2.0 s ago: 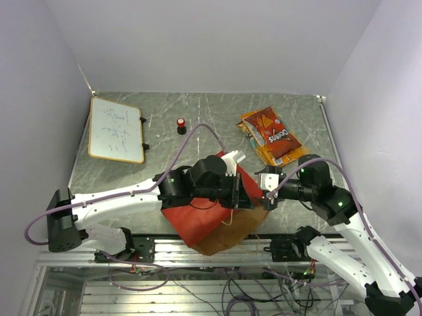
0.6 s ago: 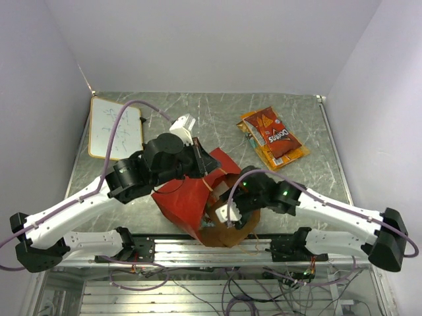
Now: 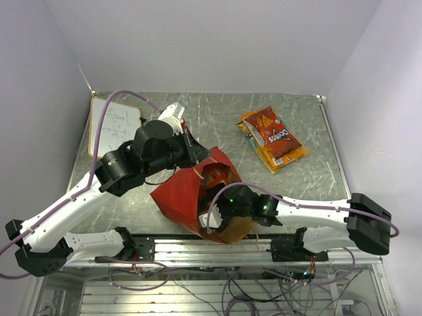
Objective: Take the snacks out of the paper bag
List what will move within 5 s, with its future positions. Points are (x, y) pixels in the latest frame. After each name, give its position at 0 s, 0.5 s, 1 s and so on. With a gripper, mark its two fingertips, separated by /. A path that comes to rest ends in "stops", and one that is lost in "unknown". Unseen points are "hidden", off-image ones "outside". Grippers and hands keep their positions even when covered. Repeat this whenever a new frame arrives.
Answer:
orange snack packet: (214, 179) (213, 177) (212, 176) (211, 176) (220, 176) (233, 167) (249, 152) (265, 137) (273, 130) stops
teal candy packet: (205, 217) (205, 215) (204, 212) (204, 211) (203, 209) stops
robot's left gripper: (210, 152)/(210, 152) (210, 151)/(210, 151) (210, 153)/(210, 153) (205, 152)/(205, 152) (204, 144)/(204, 144) (194, 135)/(194, 135) (190, 135)/(190, 135) (195, 139)/(195, 139) (196, 142)/(196, 142) (195, 145)/(195, 145) (195, 146)/(195, 146)
robot's right gripper: (213, 210)/(206, 191) (215, 202)/(208, 185) (209, 193)/(207, 188) (210, 189)/(210, 188) (216, 186)/(216, 184) (238, 167)/(238, 165) (268, 116)/(269, 115) (267, 113)/(269, 113) (274, 120)/(276, 120) (262, 129)/(269, 127) (259, 127)/(279, 124)

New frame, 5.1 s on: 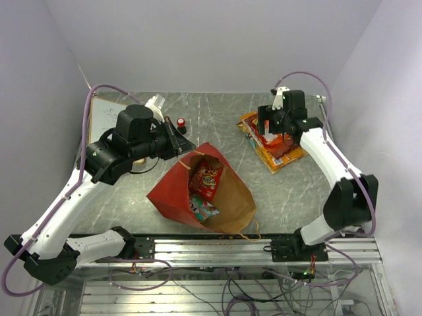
red paper bag: (201, 191) (201, 191) (202, 190) (202, 190) (202, 190) (202, 190) (202, 190) (201, 191) (201, 190) (196, 187) (191, 184)
teal candy packet: (203, 207) (202, 207) (201, 206) (200, 205) (200, 205) (200, 205) (200, 206) (201, 207) (201, 207) (199, 204) (196, 201)
robot's left gripper: (195, 146)/(195, 146) (195, 148)/(195, 148) (195, 151)/(195, 151) (195, 152)/(195, 152) (194, 150)/(194, 150) (195, 150)/(195, 150) (199, 152)/(199, 152) (198, 151)/(198, 151) (199, 153)/(199, 153) (196, 154)/(196, 154) (190, 158)/(190, 158)
robot's right gripper: (257, 129)/(276, 126) (225, 143)/(239, 132) (216, 173)/(219, 147) (209, 194)/(205, 166) (217, 202)/(212, 177) (223, 204)/(218, 180) (219, 216)/(214, 195) (208, 199)/(207, 177) (204, 190)/(205, 167) (201, 187)/(205, 169) (208, 174)/(208, 171)

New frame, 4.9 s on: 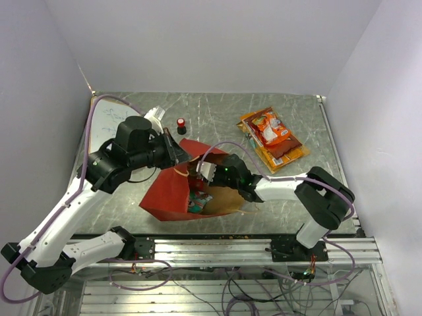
red snack packet: (198, 180) hidden (198, 180) (197, 179) (203, 180) (211, 177) (219, 166) (234, 148) (259, 138) (270, 140) (272, 142)
teal candy packet: (196, 201) (194, 201) (194, 200) (194, 199) (194, 199) (194, 197) (194, 195) (189, 190) (192, 191) (197, 193) (199, 193)
robot's left gripper: (191, 157)/(191, 157) (191, 160)/(191, 160) (195, 153)/(195, 153) (191, 153)/(191, 153) (192, 151)/(192, 151) (194, 151)/(194, 151) (195, 155)/(195, 155) (187, 158)/(187, 158) (185, 154)/(185, 154) (190, 143)/(190, 143) (194, 136)/(194, 136)
robot's right gripper: (208, 174)/(209, 171) (192, 189)/(196, 166) (175, 177)/(179, 156) (186, 163)/(186, 162) (195, 175)/(195, 174) (215, 171)/(215, 170) (220, 164)/(220, 162) (240, 140)/(241, 139) (271, 120)/(272, 120) (282, 130)/(283, 129) (281, 137)/(281, 136)

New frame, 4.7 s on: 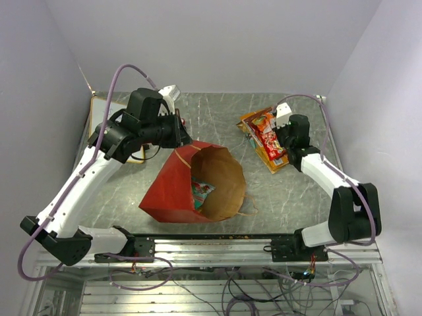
red paper bag: (194, 184) (193, 184) (193, 185) (194, 186) (195, 186) (195, 186) (194, 183) (194, 167) (199, 167) (200, 171) (200, 172)
red snack packet: (271, 142) (273, 142) (274, 142) (278, 144) (281, 145) stops
teal candy packet: (198, 194) (199, 193) (199, 192) (200, 193) (200, 194) (200, 194) (199, 190) (203, 172) (198, 173) stops
robot's left gripper: (192, 141)/(192, 141) (194, 135)/(194, 135) (192, 135)/(192, 135) (197, 147)/(197, 147) (197, 146)/(197, 146) (197, 146)/(197, 146) (190, 137)/(190, 137) (176, 106)/(176, 106) (196, 125)/(196, 125) (201, 139)/(201, 139) (203, 137)/(203, 137)
robot's right gripper: (282, 132)/(283, 132) (282, 137)/(283, 136) (283, 137)/(286, 136) (276, 133)/(291, 128) (235, 165)/(246, 152) (220, 163)/(228, 145) (207, 155)/(212, 142) (205, 123)/(206, 122) (226, 149)/(227, 148) (232, 169)/(240, 151) (210, 203)/(210, 178)

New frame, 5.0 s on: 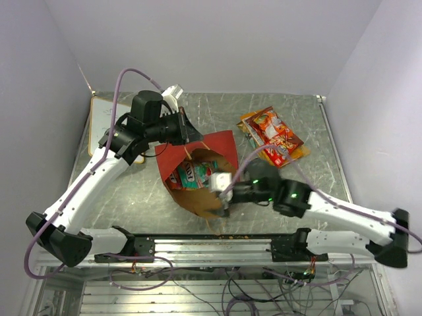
red snack packet: (282, 146) (282, 146) (282, 146) (282, 146) (282, 146) (282, 146) (282, 146) (282, 146) (281, 148) (281, 151) (285, 154)
teal candy packet: (199, 174) (199, 174) (200, 174) (202, 174) hidden hidden (216, 165) (229, 129) hidden hidden hidden
robot's left gripper: (203, 137)/(203, 137) (203, 136)/(203, 136) (205, 137)/(205, 137) (205, 141)/(205, 141) (203, 139)/(203, 139) (203, 138)/(203, 138) (192, 135)/(192, 135) (190, 138)/(190, 138) (190, 138)/(190, 138) (194, 140)/(194, 140) (194, 140)/(194, 140)
robot's right gripper: (203, 210)/(203, 184) (194, 204)/(196, 184) (192, 194)/(195, 173) (187, 181)/(188, 177) (192, 185)/(193, 182) (191, 188)/(192, 187) (202, 169)/(203, 168) (239, 120)/(240, 119) (276, 93)/(277, 93) (289, 108)/(290, 108) (272, 122)/(273, 121)

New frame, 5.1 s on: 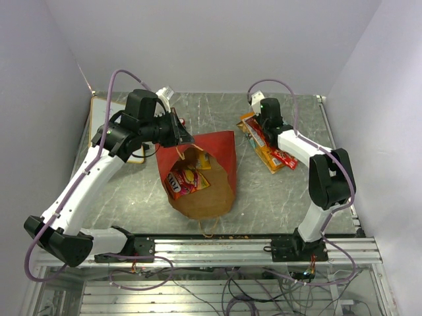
red-orange Fox's candy packet: (186, 182) (186, 182) (186, 182) (186, 182) (186, 182) (186, 182) (186, 182) (186, 182) (185, 182) (185, 182) (185, 200)
robot's left gripper: (194, 140)/(194, 140) (194, 140)/(194, 140) (197, 139)/(197, 139) (197, 142)/(197, 142) (198, 142)/(198, 142) (196, 145)/(196, 145) (195, 148)/(195, 148) (196, 149)/(196, 149) (197, 150)/(197, 150) (194, 148)/(194, 148) (193, 148)/(193, 148)
robot's right gripper: (270, 121)/(271, 120) (261, 123)/(271, 119) (247, 139)/(264, 127) (222, 147)/(234, 124) (207, 190)/(209, 160) (191, 227)/(186, 198) (190, 211)/(188, 188) (185, 204)/(183, 187) (183, 196)/(182, 183) (185, 187)/(185, 186) (194, 197)/(194, 196)

